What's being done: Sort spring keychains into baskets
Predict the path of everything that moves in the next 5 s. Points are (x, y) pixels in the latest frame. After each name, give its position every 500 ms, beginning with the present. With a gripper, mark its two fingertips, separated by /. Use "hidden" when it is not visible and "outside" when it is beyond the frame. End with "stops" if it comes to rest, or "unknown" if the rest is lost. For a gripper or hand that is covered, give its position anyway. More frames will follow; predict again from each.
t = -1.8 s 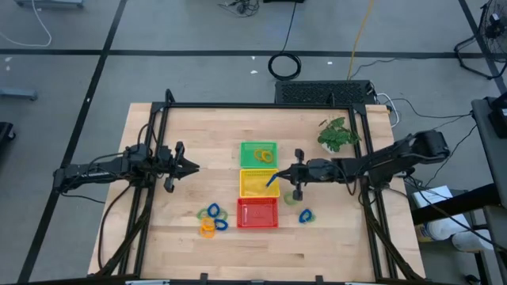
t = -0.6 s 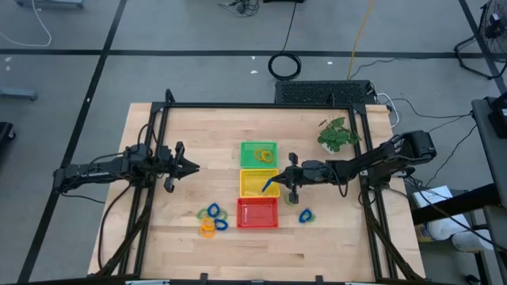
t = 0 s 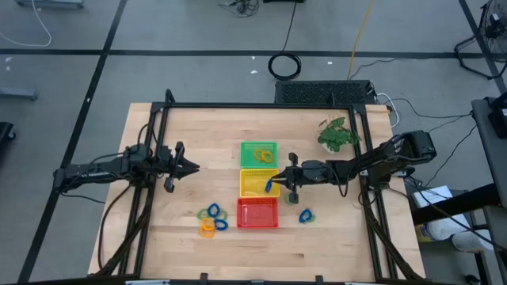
blue spring keychain: (305, 216) (305, 216) (305, 216) (305, 216) (307, 215) (308, 215) (302, 211) (297, 208) (295, 200) (304, 197) (301, 196)
green spring keychain: (291, 199) (291, 199) (291, 199) (291, 199) (291, 199) (291, 199) (291, 199) (291, 199) (292, 199) (304, 198) (308, 197)
robot's right gripper: (270, 180)/(270, 178) (269, 181)/(269, 177) (284, 217)/(281, 208) (305, 217)/(302, 205) (306, 216)/(304, 205) (307, 213)/(306, 208) (307, 213)/(307, 212) (289, 205)/(288, 204) (286, 193)/(286, 192) (303, 193)/(303, 192) (300, 192)/(300, 191)

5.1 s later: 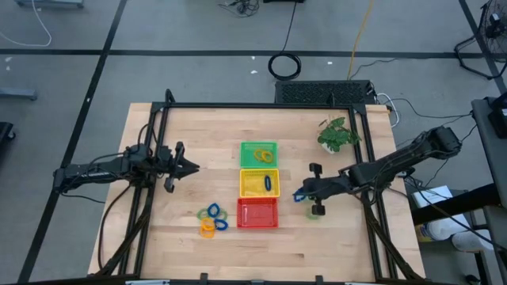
blue spring keychain: (299, 196) (292, 196) (283, 192) (270, 184) (268, 175) (266, 179) stops
robot's right gripper: (298, 193)/(298, 192) (289, 193)/(289, 192) (281, 188)/(280, 187) (270, 181)/(270, 180) (267, 170)/(267, 169) (266, 174)/(266, 173) stops

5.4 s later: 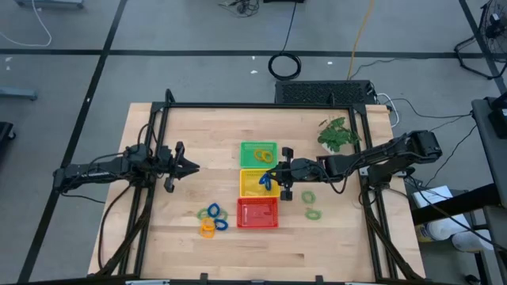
robot's right gripper: (266, 175)/(266, 172) (266, 175)/(266, 172) (266, 175)/(266, 172) (265, 176)/(266, 170) (265, 181)/(266, 173) (297, 210)/(294, 199) (306, 207)/(305, 197) (306, 210)/(306, 201) (307, 207)/(306, 201) stops

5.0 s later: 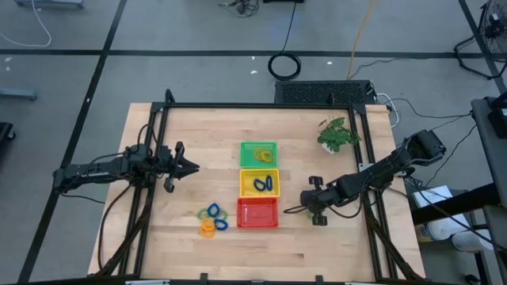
green spring keychain: hidden hidden hidden (303, 200) (301, 202) (296, 205) (290, 207) (285, 208) (280, 208) (277, 209) (272, 213)
robot's right gripper: (305, 205)/(305, 203) (305, 205)/(304, 204) (304, 205)/(304, 204) (302, 206)/(302, 205) (298, 208)/(297, 207) (294, 211)/(294, 210) (289, 212)/(289, 211) (285, 214)/(284, 212) (280, 214)/(280, 213) (279, 214)/(279, 213) (273, 221)/(273, 219)

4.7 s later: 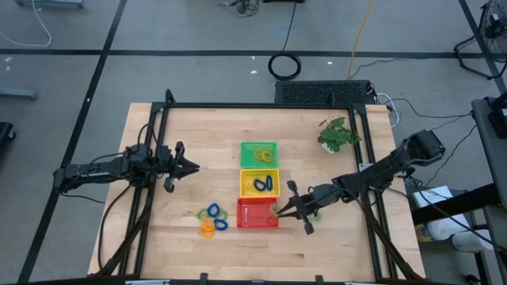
green spring keychain: (276, 210) (269, 215) (267, 209) (264, 209) (260, 212) (257, 214) (257, 214) hidden (257, 214) stops
robot's right gripper: (277, 217)/(277, 216) (271, 221)/(271, 220) (266, 213)/(266, 212) (267, 213)/(266, 211) (267, 214)/(266, 211) (266, 214)/(265, 210) (232, 229)/(230, 225) (244, 216)/(243, 213) (320, 191)/(320, 189) (314, 223)/(311, 215) (310, 220)/(308, 210)

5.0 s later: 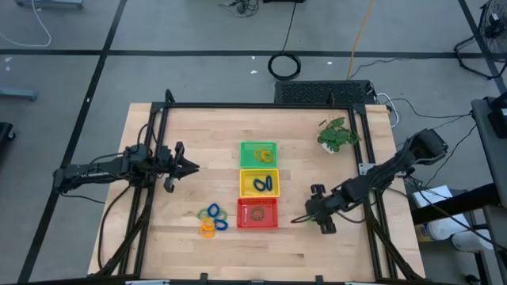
green spring keychain: (313, 215) hidden hidden hidden hidden hidden hidden hidden hidden (302, 215) (294, 218)
robot's right gripper: (310, 220)/(308, 210) (310, 214)/(309, 209) (309, 212)/(308, 210) (309, 212)/(309, 210) (309, 212)/(308, 210) (309, 212)/(308, 211) (309, 212)/(308, 211) (309, 212)/(308, 211) (307, 213)/(306, 212) (300, 216)/(300, 215) (292, 220)/(291, 219)

